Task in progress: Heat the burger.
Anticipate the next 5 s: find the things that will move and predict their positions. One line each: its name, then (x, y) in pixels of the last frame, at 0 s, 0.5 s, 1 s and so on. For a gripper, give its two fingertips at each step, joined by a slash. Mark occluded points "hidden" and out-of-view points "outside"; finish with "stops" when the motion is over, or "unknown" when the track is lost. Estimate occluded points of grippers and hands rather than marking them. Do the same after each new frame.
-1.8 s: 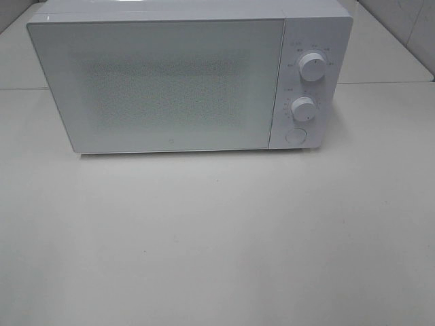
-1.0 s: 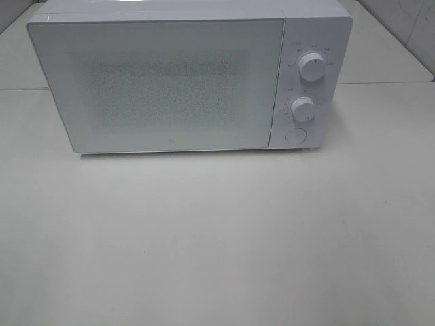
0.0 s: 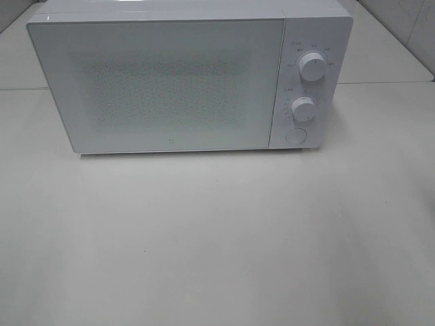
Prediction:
white microwave door: (163, 87) (163, 87) (163, 87) (163, 87) (163, 87) (163, 87) (163, 87) (163, 87) (160, 91) (145, 112) (131, 133)
right gripper: outside (404, 122)/(406, 128) (371, 139)/(372, 145) (325, 144)/(326, 149) (300, 136)/(300, 142) (290, 133)/(291, 139) (288, 134)/(289, 139) (295, 134)/(296, 139) (293, 134)/(294, 138) (291, 133)/(292, 138) (289, 133)/(290, 137)

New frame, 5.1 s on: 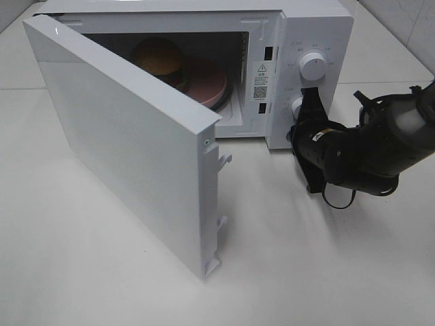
white microwave door: (128, 137) (121, 142) (113, 146) (107, 149) stops
right gripper: (289, 132)/(290, 137) (291, 133)/(291, 137) (294, 133)/(293, 138) (295, 136)/(294, 142) (294, 146)/(293, 156) (305, 142)/(301, 156) (316, 125)/(312, 158) (315, 109)/(311, 159) (308, 97)/(302, 161) (277, 87)/(272, 152) (238, 82)/(234, 145)

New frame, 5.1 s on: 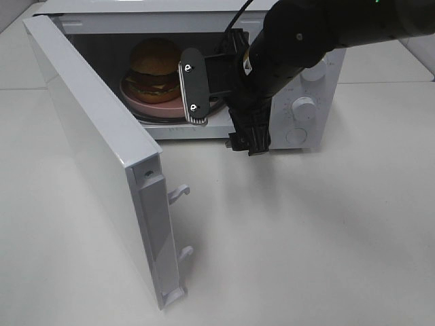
burger: (156, 71) (156, 71) (156, 71) (157, 71) (158, 71) (161, 72) (167, 72) (168, 77) (165, 83) (162, 89) (181, 92)
pink plate: (174, 87) (174, 87) (174, 87) (174, 87) (175, 87) (178, 88) (185, 90) (186, 94) (186, 99) (185, 104) (203, 109)
right gripper: (230, 81)/(226, 144) (210, 79)/(206, 140) (192, 79)/(187, 134) (186, 84)/(181, 128) (187, 93)/(184, 120) (191, 101)/(189, 116) (200, 106)/(199, 117) (202, 111)/(200, 121) (210, 115)/(207, 126) (217, 120)/(214, 131) (241, 129)/(237, 140)

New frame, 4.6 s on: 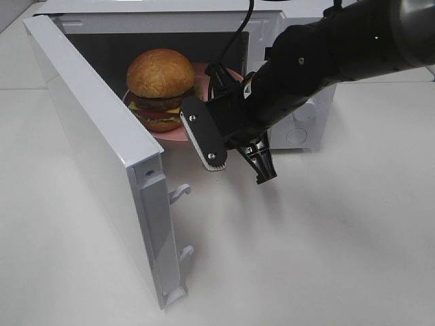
burger: (161, 90) (186, 92) (211, 94) (266, 114) (333, 117) (393, 106) (434, 95) hidden hidden hidden hidden
pink plate: (185, 105) (208, 111) (231, 117) (290, 143) (361, 154) (409, 148) (434, 141) hidden hidden hidden hidden
right gripper: (219, 121)/(215, 132) (247, 131)/(243, 143) (275, 141)/(271, 153) (324, 182)/(324, 198) (380, 198)/(382, 218) outside outside outside outside outside outside

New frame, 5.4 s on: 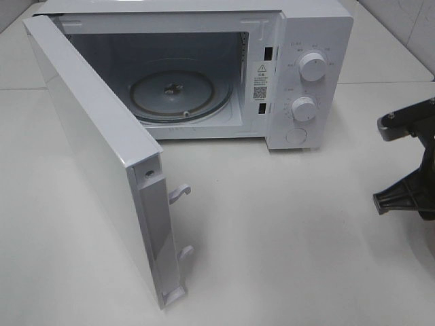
right gripper: (432, 200)/(423, 217) (393, 143)/(382, 174) outside outside outside outside outside outside outside outside outside

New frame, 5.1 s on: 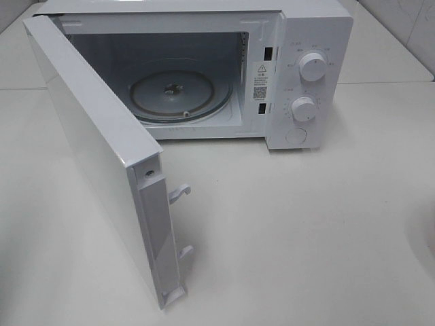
white microwave door: (107, 149) (107, 149) (107, 149) (107, 149) (116, 144) (145, 113) (164, 90) stops
left gripper: outside outside outside outside (32, 88)/(35, 95) (89, 83)/(92, 89) (141, 75)/(144, 81) (184, 71)/(188, 76) (215, 79)/(220, 83) (204, 126)/(210, 127) (193, 173)/(201, 171)

